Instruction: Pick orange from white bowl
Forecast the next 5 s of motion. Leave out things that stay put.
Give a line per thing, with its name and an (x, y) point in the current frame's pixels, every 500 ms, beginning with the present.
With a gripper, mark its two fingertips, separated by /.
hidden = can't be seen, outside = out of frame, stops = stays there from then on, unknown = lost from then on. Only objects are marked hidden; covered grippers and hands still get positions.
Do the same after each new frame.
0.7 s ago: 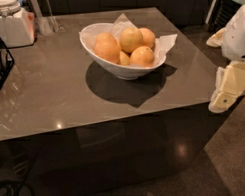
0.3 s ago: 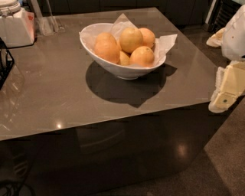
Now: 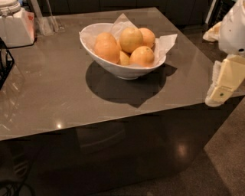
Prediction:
robot gripper: (210, 103)/(205, 38) (187, 81)/(176, 22) (170, 71)/(157, 15) (162, 64)/(146, 11) (162, 52)/(146, 3) (154, 46)/(144, 1) (148, 43)/(141, 2) (142, 44)/(138, 4) (137, 44)/(134, 8) (132, 44)/(130, 13) (131, 43)/(128, 17)

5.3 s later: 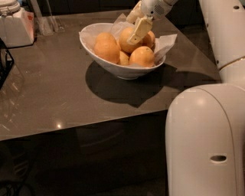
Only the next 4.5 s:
yellowish orange: (131, 40) (131, 40) (131, 40) (132, 39) (132, 39) (133, 38) (135, 37) (145, 32) (145, 28) (153, 26)
robot gripper: (130, 42)/(127, 20) (130, 45)/(129, 22) (130, 48)/(130, 28) (130, 49)/(130, 29) (129, 49)/(130, 29) (131, 47)/(131, 28) (133, 46)/(133, 26) (145, 42)/(141, 21) (144, 39)/(141, 18) (152, 39)/(148, 15)

